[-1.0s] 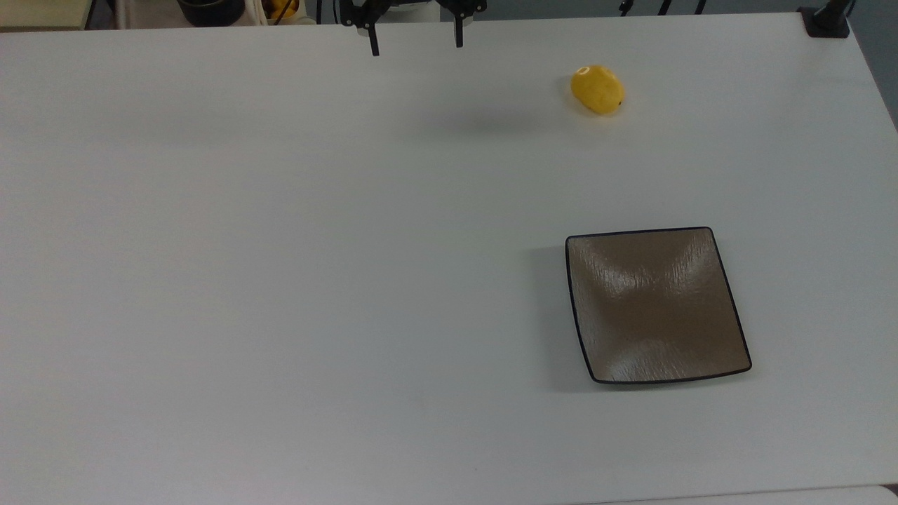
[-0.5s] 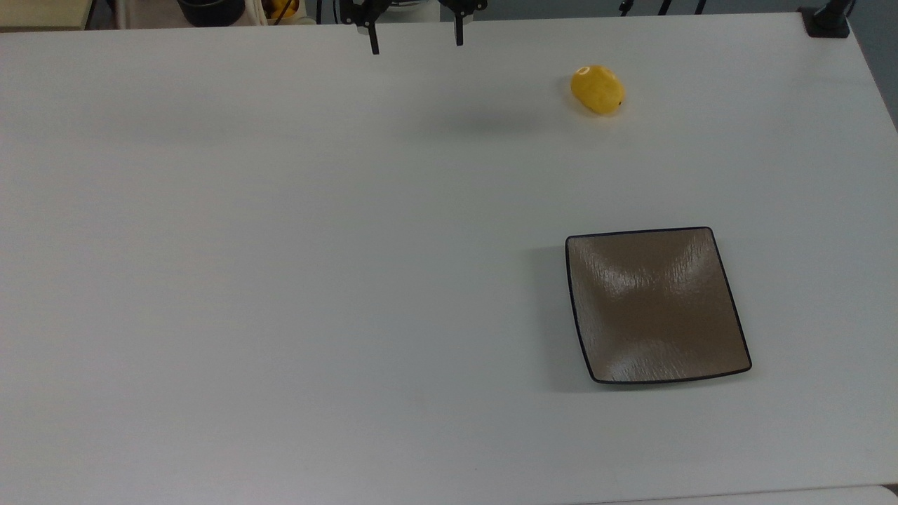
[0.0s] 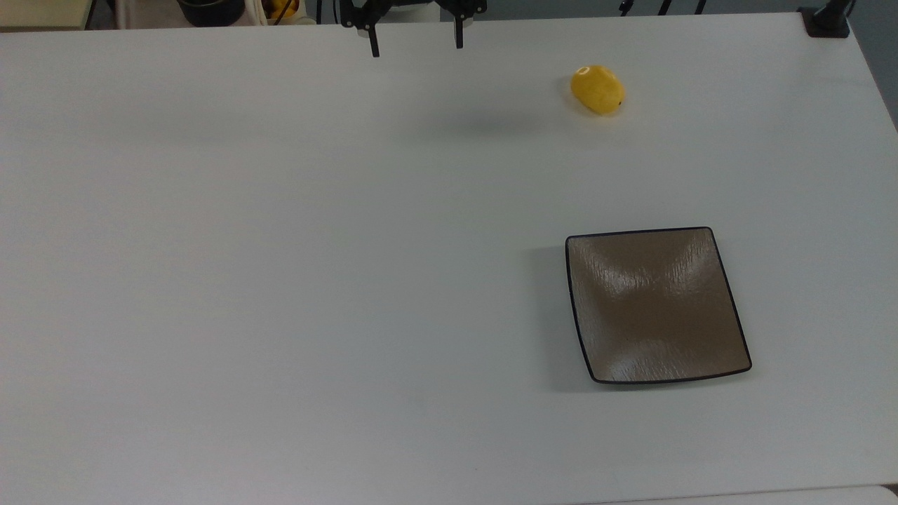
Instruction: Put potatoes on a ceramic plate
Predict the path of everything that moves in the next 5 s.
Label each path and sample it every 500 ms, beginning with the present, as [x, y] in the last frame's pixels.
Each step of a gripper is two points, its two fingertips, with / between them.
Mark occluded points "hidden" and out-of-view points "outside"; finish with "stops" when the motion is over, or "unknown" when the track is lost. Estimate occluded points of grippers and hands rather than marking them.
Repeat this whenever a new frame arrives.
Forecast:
gripper: [381, 54]/[456, 46] [385, 82]/[459, 74] [385, 82]/[459, 74] [392, 80]/[466, 71] [429, 66]/[499, 54] outside outside outside [565, 40]/[608, 12] [574, 82]/[613, 55] [579, 96]/[616, 70]

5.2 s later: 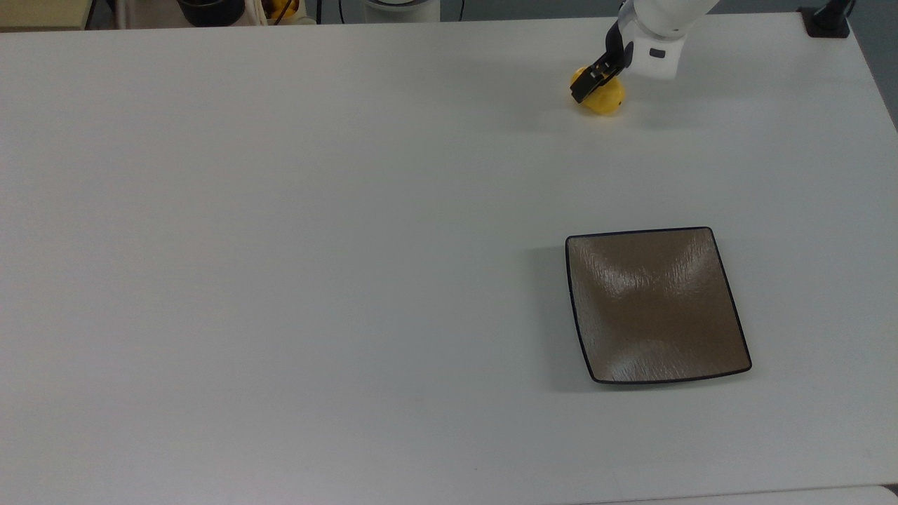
yellow potato: [598, 90] [603, 90] [585, 84] [589, 135] [607, 207] [636, 270] [650, 292] [650, 300] [640, 295] stops
gripper: [583, 94]/[616, 69] [587, 93]/[612, 75] [559, 84]/[593, 68] [542, 101]/[584, 87] [580, 214]/[624, 202] [610, 280]/[653, 269] [622, 296]/[672, 282] [623, 279]/[687, 260] [509, 165]/[585, 161] [383, 27]/[462, 40] [318, 17]/[397, 23]

